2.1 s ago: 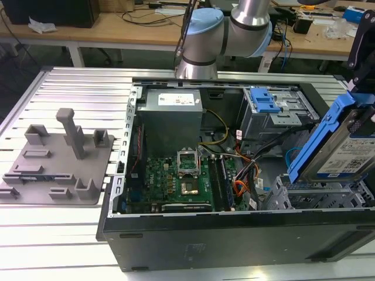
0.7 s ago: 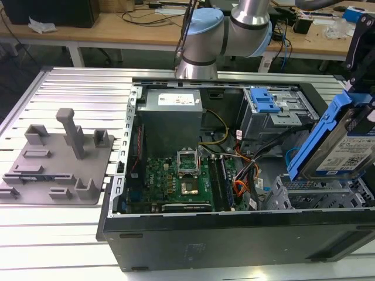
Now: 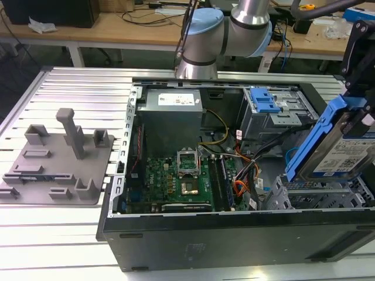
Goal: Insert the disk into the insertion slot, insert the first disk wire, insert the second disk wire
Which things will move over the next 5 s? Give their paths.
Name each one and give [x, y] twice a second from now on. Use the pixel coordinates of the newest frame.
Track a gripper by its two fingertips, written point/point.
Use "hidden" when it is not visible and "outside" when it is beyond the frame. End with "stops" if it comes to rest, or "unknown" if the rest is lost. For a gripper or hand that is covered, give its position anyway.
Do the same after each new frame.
hard disk in blue caddy: [339, 140] [337, 142] [336, 144] [335, 145] [333, 147] [332, 149] [331, 151] [328, 155] [326, 158] [323, 162] [317, 173]
gripper: [339, 114]/[349, 130] [336, 116]/[346, 131] [335, 117]/[345, 133] [334, 119]/[344, 134] [333, 120]/[343, 135] [332, 122]/[342, 137] [330, 125]/[339, 140] [326, 129]/[336, 144] [324, 133]/[332, 148] [320, 138]/[329, 153] [316, 143]/[325, 159]

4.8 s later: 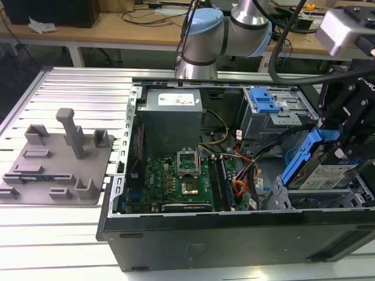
hard disk in blue caddy: [321, 166] [312, 183] [308, 190] stops
gripper: [318, 142]/[326, 157] [314, 139]/[328, 165] [313, 135]/[330, 168] [313, 135]/[330, 168] [313, 135]/[330, 168] [313, 135]/[330, 168] [316, 137]/[337, 166] [320, 138]/[338, 167] [317, 135]/[336, 160] [311, 127]/[329, 149] [316, 129]/[334, 145]

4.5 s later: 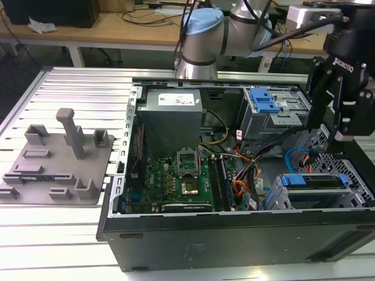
gripper: [311, 127]/[329, 149] [316, 129]/[334, 145] [334, 134]/[352, 146] [330, 133]/[348, 145] [326, 135]/[342, 146] [321, 127]/[335, 137] [322, 122]/[335, 131] [315, 124]/[327, 134] [313, 129]/[325, 139] [313, 135]/[324, 145] [313, 136]/[325, 147]

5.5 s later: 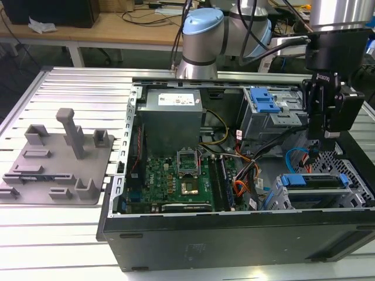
gripper: [313, 138]/[324, 148] [311, 137]/[323, 147] [310, 139]/[322, 148] [309, 140]/[320, 149] [309, 139]/[318, 146] [308, 140]/[318, 147] [308, 140]/[318, 147] [312, 144]/[314, 145] stops

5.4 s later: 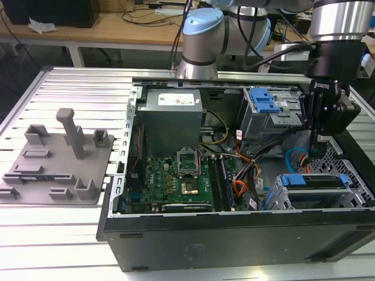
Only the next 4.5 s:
red and orange disk power wire: [307, 160] [308, 160] [309, 160] [308, 159] [308, 159] [308, 159] [309, 160] [310, 161] [313, 164] [316, 166]
gripper: [314, 150]/[316, 152] [316, 152]/[318, 153] [322, 151]/[324, 153] [318, 147]/[320, 149] [317, 145]/[319, 147] [318, 146]/[320, 148] [321, 148]/[322, 151] [321, 151]/[323, 153] [324, 155]/[326, 158] [328, 163]/[330, 166]

